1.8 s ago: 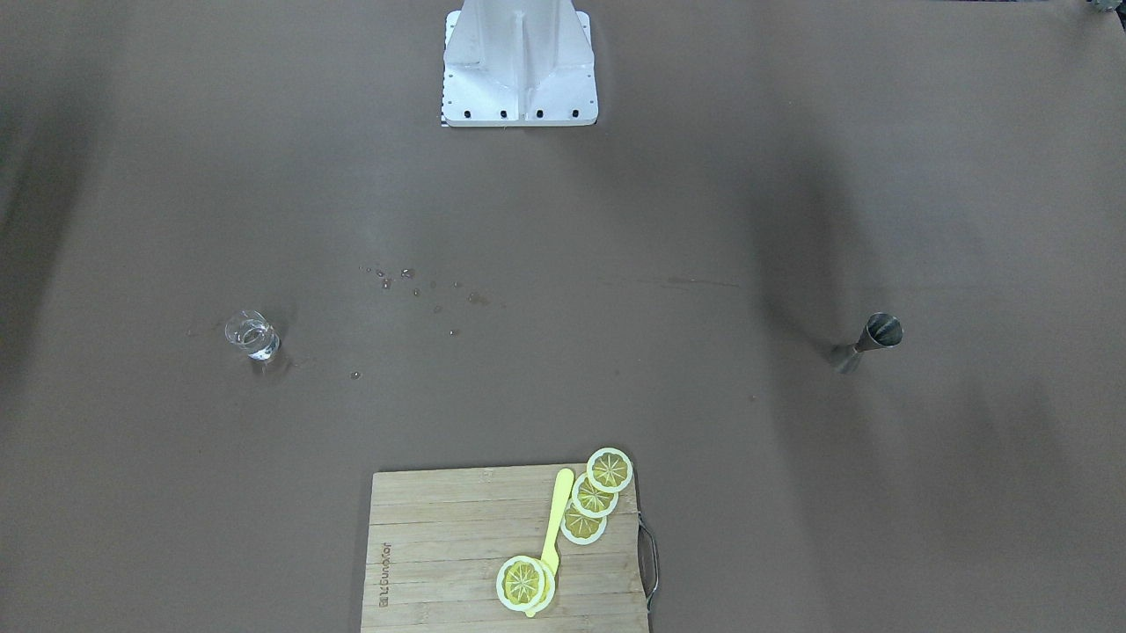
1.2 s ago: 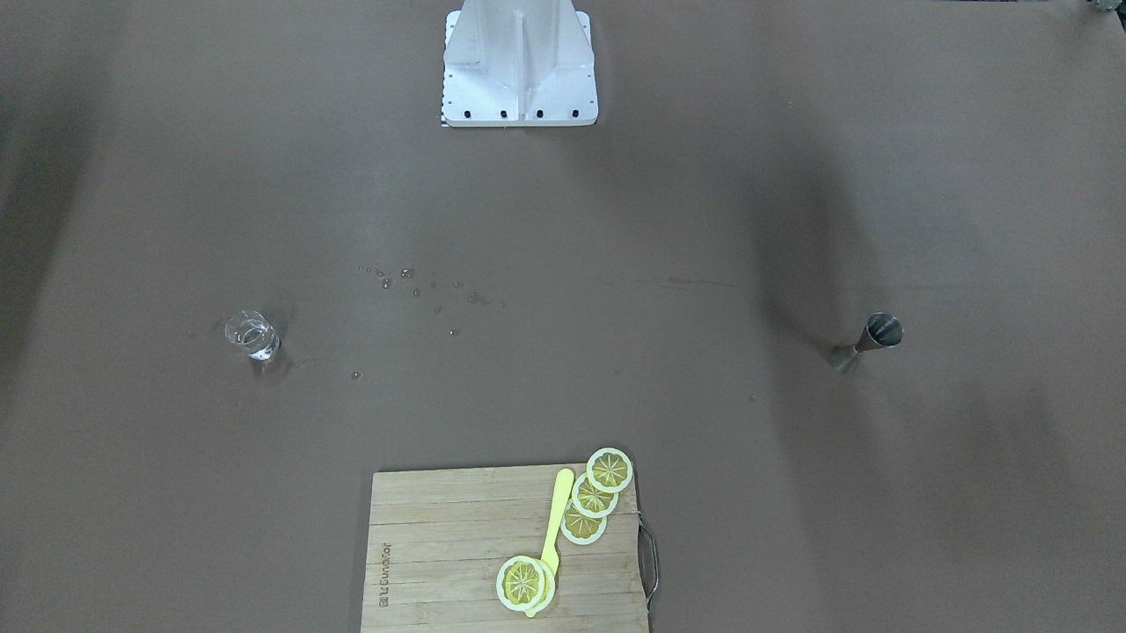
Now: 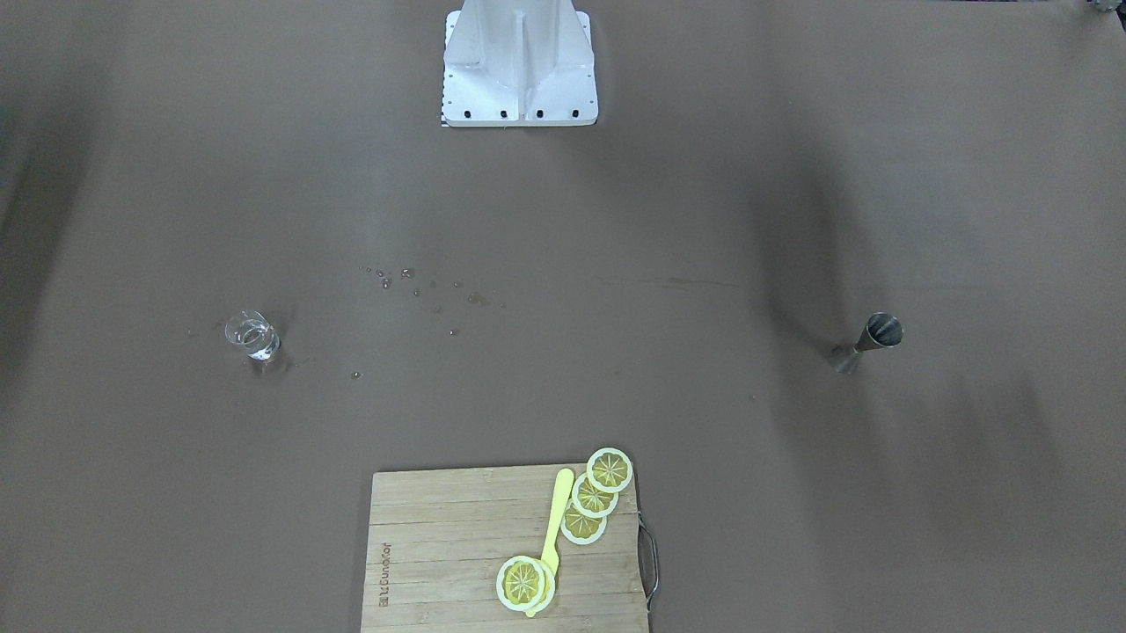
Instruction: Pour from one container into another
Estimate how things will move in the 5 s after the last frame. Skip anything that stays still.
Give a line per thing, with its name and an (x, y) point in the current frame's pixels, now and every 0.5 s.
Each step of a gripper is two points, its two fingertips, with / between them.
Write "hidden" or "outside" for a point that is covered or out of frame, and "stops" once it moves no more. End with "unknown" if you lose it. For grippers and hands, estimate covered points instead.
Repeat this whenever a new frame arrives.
robot's left gripper: outside outside outside/(1111, 181) (1094, 150)/(1049, 165) (989, 154)/(946, 171) (926, 162)/(883, 181) (878, 173)/(831, 189) (878, 184)/(823, 198) (866, 207)/(812, 218) (859, 224)/(803, 233) (870, 240)/(816, 254)
robot's right gripper: outside outside outside outside outside outside outside outside (55, 235)/(9, 295) (83, 241)/(47, 301) (114, 256)/(84, 316)

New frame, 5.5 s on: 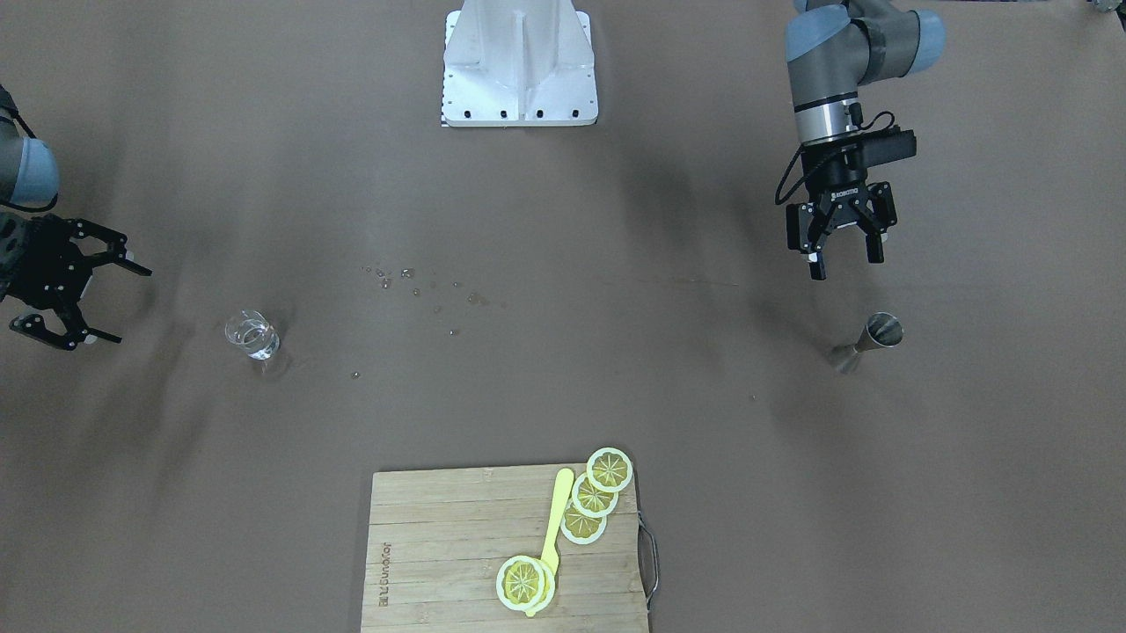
robot's left gripper: (875, 265)/(821, 281) (877, 278)/(825, 294) (877, 289)/(826, 306) (881, 302)/(831, 320) (882, 311)/(833, 329) (887, 323)/(839, 343) (892, 334)/(845, 355) (888, 341)/(845, 360) (886, 349)/(858, 362) (879, 357)/(864, 363) (886, 362)/(873, 367)
robot's right gripper: (150, 282)/(122, 343) (173, 305)/(147, 366) (187, 316)/(163, 377) (204, 315)/(182, 376) (207, 314)/(187, 373) (204, 316)/(185, 375) (209, 321)/(192, 380) (227, 322)/(207, 380) (245, 320)/(225, 378) (260, 320)/(241, 377) (265, 320)/(247, 376)

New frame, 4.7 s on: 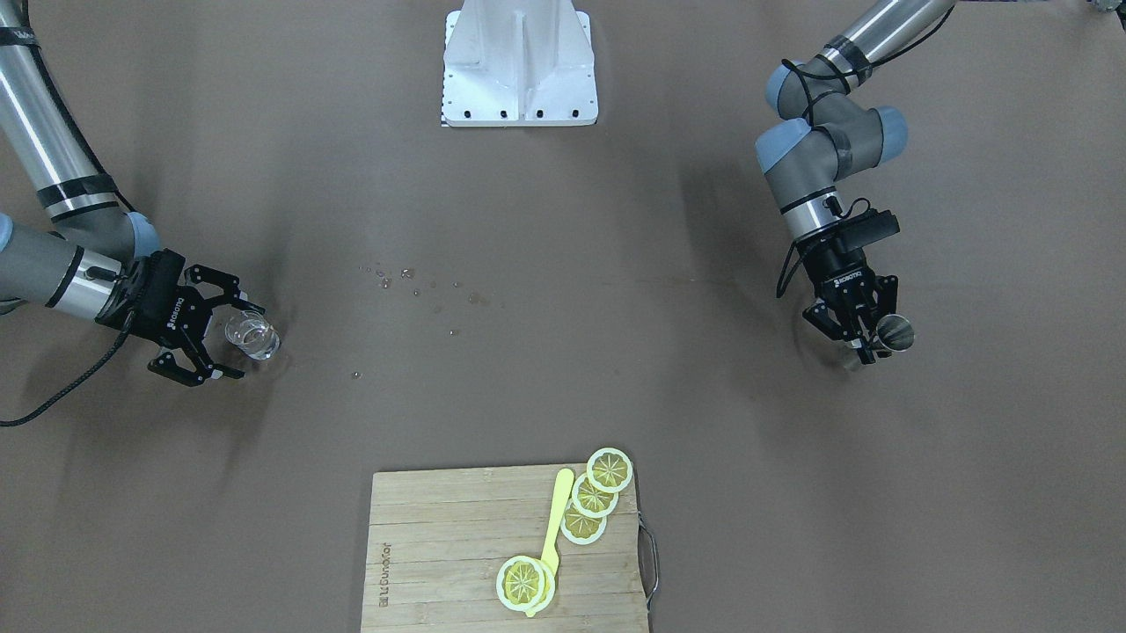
steel jigger: (878, 343) (830, 350) (781, 357) (727, 354) (680, 353) (635, 344) (593, 305) (548, 248) (538, 247) (528, 245) (521, 244)
robot's left gripper: (883, 359)/(870, 364) (873, 367)/(858, 370) (783, 383)/(765, 381) (733, 383)/(715, 379) (686, 392)/(669, 388) (640, 373)/(625, 365) (592, 334)/(580, 324) (542, 274)/(532, 263) (517, 269)/(509, 257) stops
robot's right gripper: (263, 320)/(244, 377) (267, 322)/(249, 376) (270, 321)/(252, 374) (273, 333)/(261, 367) (273, 335)/(263, 365) (276, 328)/(267, 358) (276, 331)/(266, 361) (266, 336)/(254, 367) (267, 339)/(255, 370) (273, 328)/(262, 360) (267, 320)/(256, 352)

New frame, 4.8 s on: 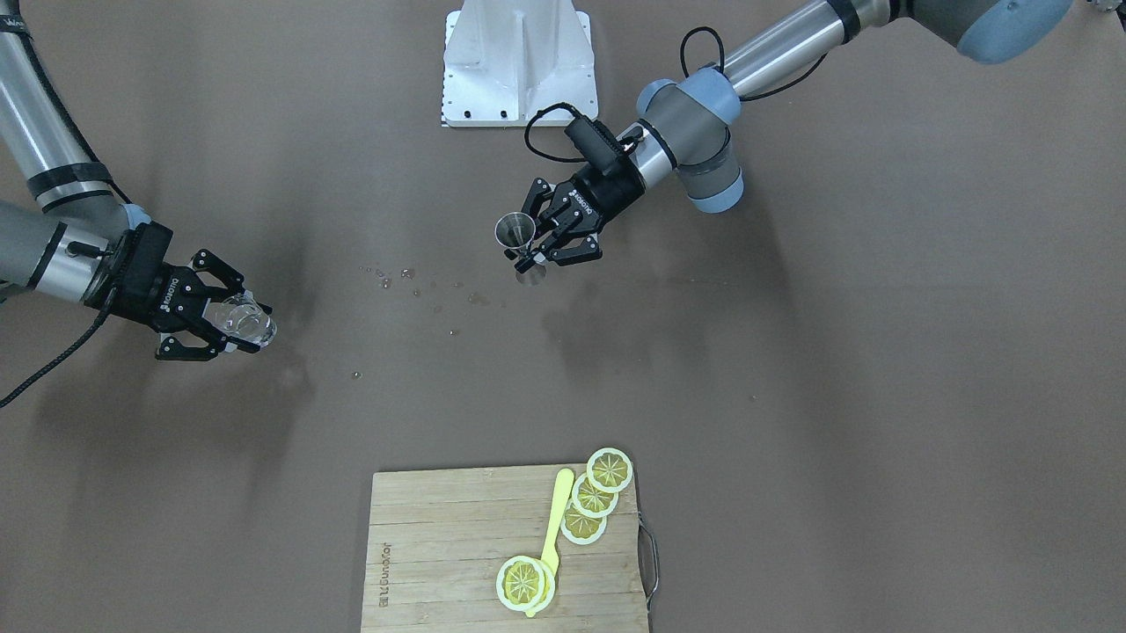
small clear glass cup: (250, 325) (252, 326) (253, 326) (255, 327) (272, 309) (298, 289) (342, 267) (387, 244) (416, 231) (430, 225) (442, 220)
robot's right gripper: (269, 320)/(259, 352) (265, 322)/(254, 354) (268, 322)/(257, 354) (276, 323)/(265, 356) (294, 318)/(281, 351) (319, 287)/(305, 321) (364, 249)/(353, 282) (406, 242)/(401, 275) (429, 240)/(422, 273) (442, 234)/(435, 265) (444, 232)/(437, 263)

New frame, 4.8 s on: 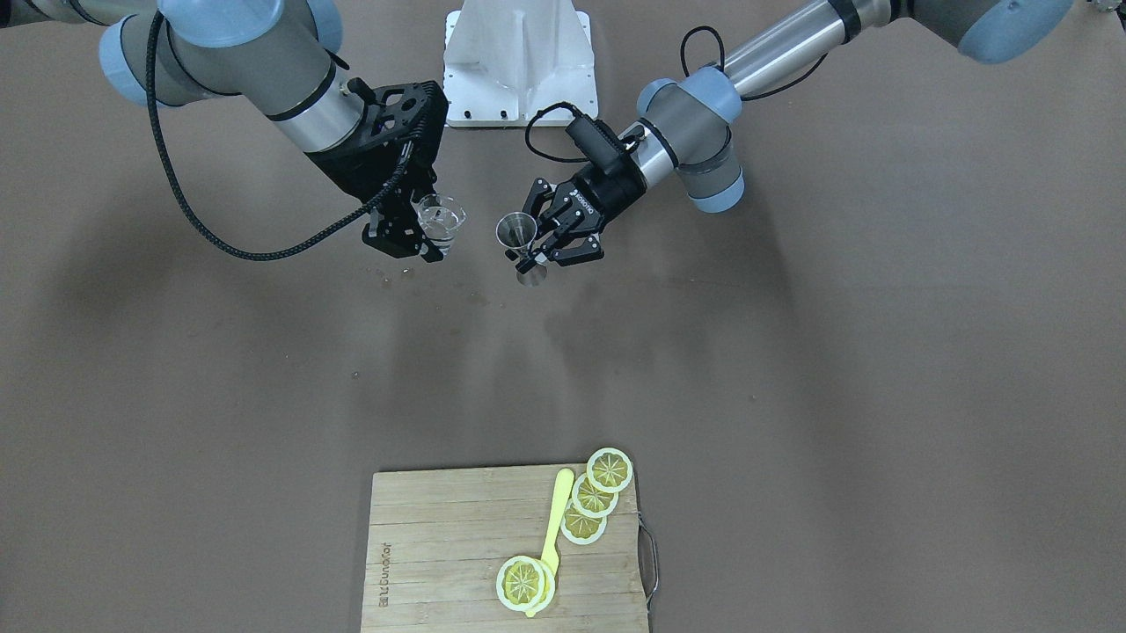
small clear glass cup: (440, 222) (446, 217) (453, 213) (458, 208) (463, 204) (468, 199) (470, 197) (473, 195) (477, 202) (481, 212) (483, 217)
robot's right gripper: (443, 232)/(436, 264) (450, 230)/(443, 261) (454, 225)/(447, 257) (458, 216)/(451, 247) (464, 210)/(457, 241) (462, 207)/(454, 238) (461, 203)/(452, 234) (463, 202)/(456, 233) (461, 206)/(458, 238) (466, 217)/(464, 248) (468, 228)/(465, 260)

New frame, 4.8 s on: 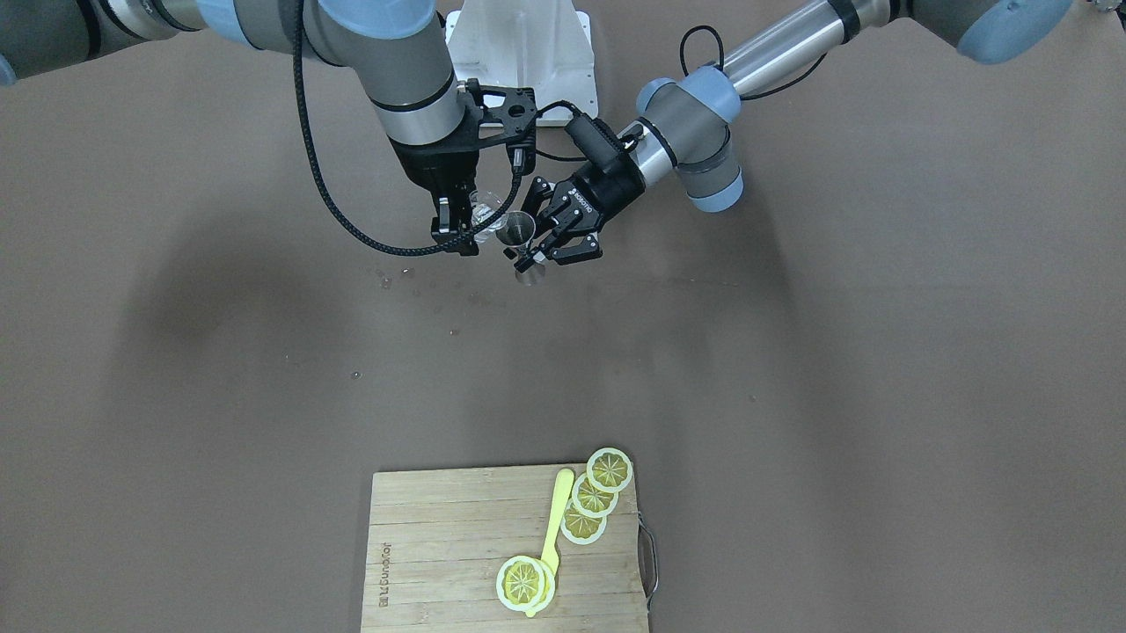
small clear glass cup: (484, 218) (483, 214) (481, 209) (480, 204) (477, 195) (475, 190) (474, 186) (472, 194) (470, 209) (475, 210) (481, 210)
robot's right gripper: (470, 226)/(468, 258) (467, 226)/(464, 258) (468, 220)/(465, 252) (463, 215)/(460, 248) (458, 205)/(454, 238) (453, 194)/(449, 226) (449, 188)/(444, 221) (449, 202)/(443, 235) (448, 212)/(441, 246) (449, 214)/(442, 248) (456, 211)/(450, 244)

